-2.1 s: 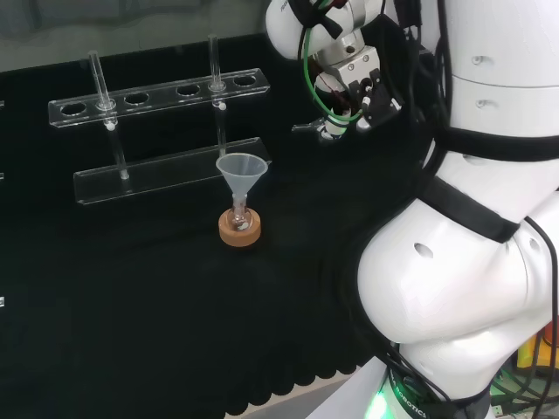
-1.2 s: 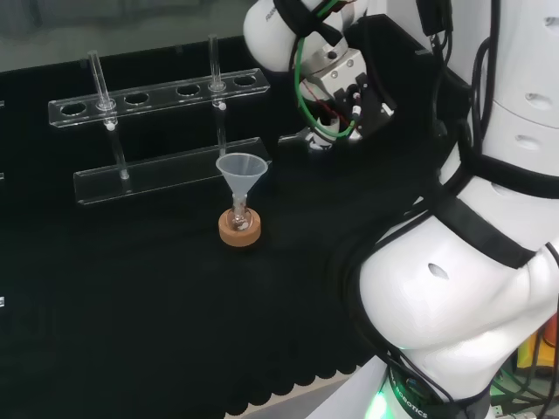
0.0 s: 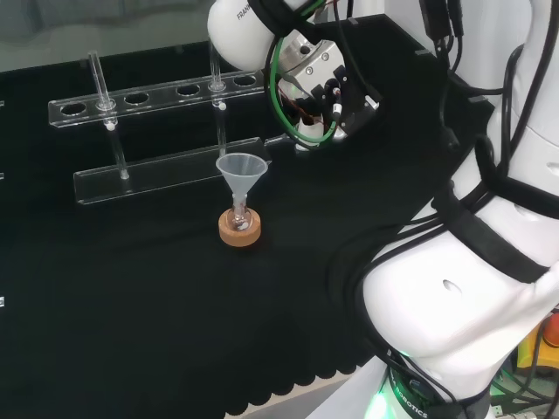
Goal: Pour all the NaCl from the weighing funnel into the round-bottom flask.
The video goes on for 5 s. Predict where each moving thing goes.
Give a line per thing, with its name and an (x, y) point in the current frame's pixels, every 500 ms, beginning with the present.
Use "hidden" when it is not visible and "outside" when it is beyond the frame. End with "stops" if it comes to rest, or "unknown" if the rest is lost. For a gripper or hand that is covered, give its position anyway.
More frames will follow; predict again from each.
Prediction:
glass weighing funnel: (295, 136) (289, 139) (284, 144) (281, 145) (279, 145) (278, 145) (277, 145) (271, 138) (270, 135) (278, 139) (283, 138)
robot's hand: (308, 139) (303, 142) (300, 147) (297, 146) (297, 144) (298, 143) (297, 143) (289, 142) (282, 119) (290, 127) (306, 139)

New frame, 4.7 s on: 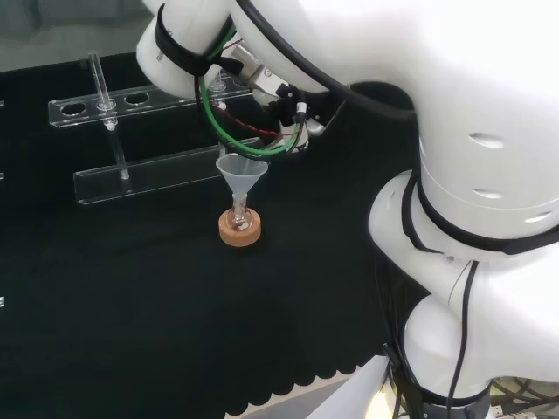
robot's hand: (301, 136) (302, 138) (295, 139) (295, 141) (293, 140) (293, 138) (292, 135) (291, 131) (293, 130) (290, 130) (288, 130)

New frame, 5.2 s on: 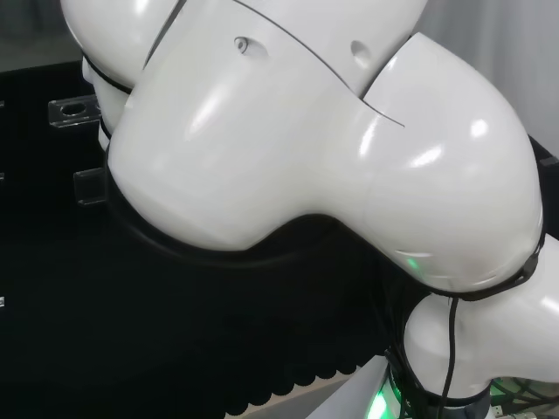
robot's hand: (288, 130) (286, 128) (284, 125) (283, 124) (283, 125) (282, 124) (280, 123) (275, 122) stops

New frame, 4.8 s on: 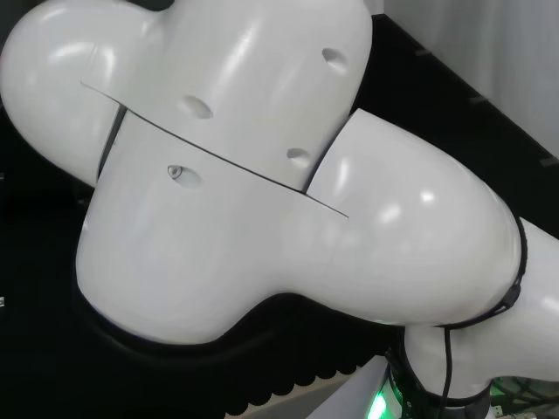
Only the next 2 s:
robot's hand: (273, 123) (274, 122) (279, 124) (283, 122) (290, 120)

